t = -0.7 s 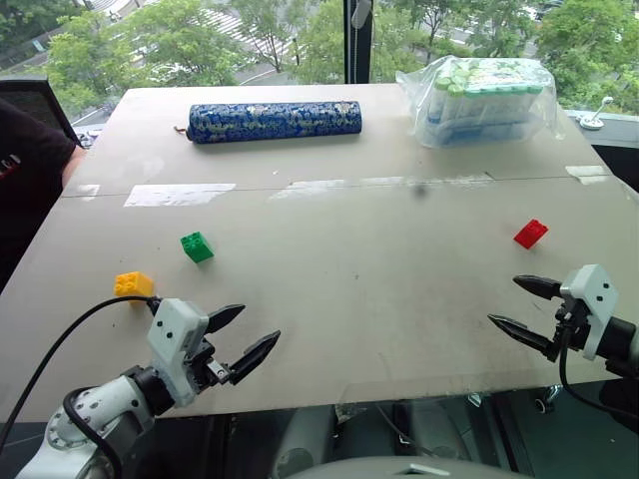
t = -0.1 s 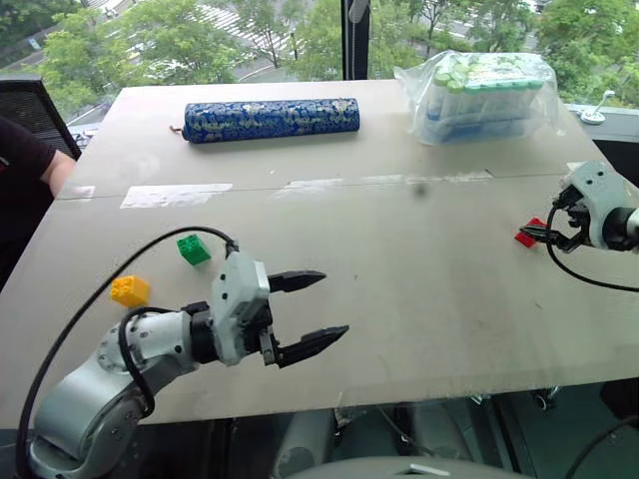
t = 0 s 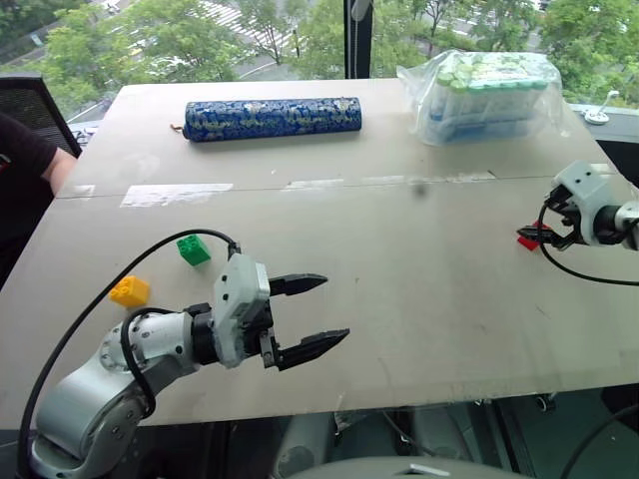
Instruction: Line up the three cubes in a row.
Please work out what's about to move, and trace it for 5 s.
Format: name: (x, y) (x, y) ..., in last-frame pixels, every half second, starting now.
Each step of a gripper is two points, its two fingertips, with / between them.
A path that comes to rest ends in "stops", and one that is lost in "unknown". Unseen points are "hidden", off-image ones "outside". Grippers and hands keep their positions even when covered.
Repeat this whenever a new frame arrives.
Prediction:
red toy brick: (533, 235) (475, 238) (412, 238) (379, 238) (379, 241) (383, 242) (386, 242) stops
green toy brick: (194, 249) (188, 251) (187, 251) (185, 250) (182, 251) (186, 249) (191, 244) (210, 239) (326, 233) (344, 246) (338, 246)
yellow toy brick: (130, 291) (123, 294) (122, 294) (120, 293) (117, 295) (120, 292) (125, 288) (127, 286) stops
left gripper: (329, 279)/(350, 330) (314, 279)/(337, 328) (295, 278)/(320, 325) (282, 279)/(309, 325) (275, 280)/(305, 322) (222, 262)/(258, 282) (160, 238)/(198, 234) (197, 238)/(222, 240) (330, 227)/(337, 245) (344, 238)/(349, 259) (338, 238)/(342, 258)
right gripper: (540, 210)/(516, 232) (472, 222)/(457, 243) (405, 229)/(398, 251) (376, 230)/(372, 252) (366, 221)/(366, 253) (369, 214)/(369, 262) (384, 213)/(378, 275) (406, 216)/(397, 278) (467, 238)/(442, 292) (485, 256)/(457, 309) (486, 260)/(459, 314)

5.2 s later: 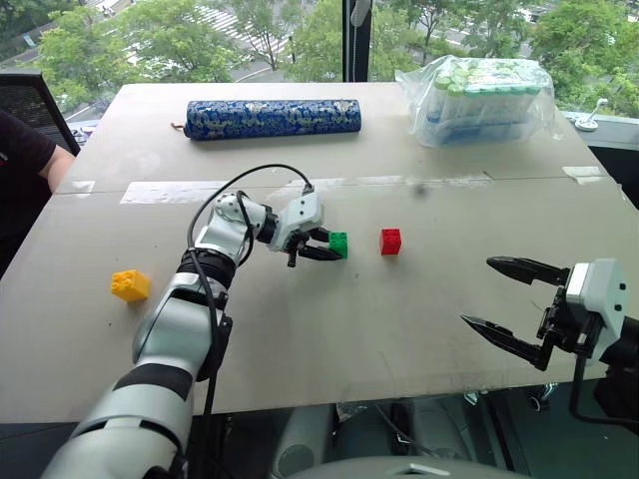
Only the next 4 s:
yellow toy brick: (130, 285) (123, 291) (124, 290) (129, 283) (217, 252) (281, 238) (287, 248) (285, 253) (283, 256)
left gripper: (338, 237)/(342, 257) (329, 223)/(329, 258) (95, 244)/(147, 239) (102, 286)/(148, 276) (209, 248)/(233, 258) (284, 231)/(292, 252) (289, 239)/(296, 262) (291, 240)/(294, 266) (295, 236)/(294, 273)
right gripper: (486, 260)/(460, 315) (487, 253)/(461, 311) (386, 230)/(379, 300) (366, 231)/(367, 301) (394, 232)/(384, 299) (419, 232)/(399, 296) (428, 232)/(405, 294) stops

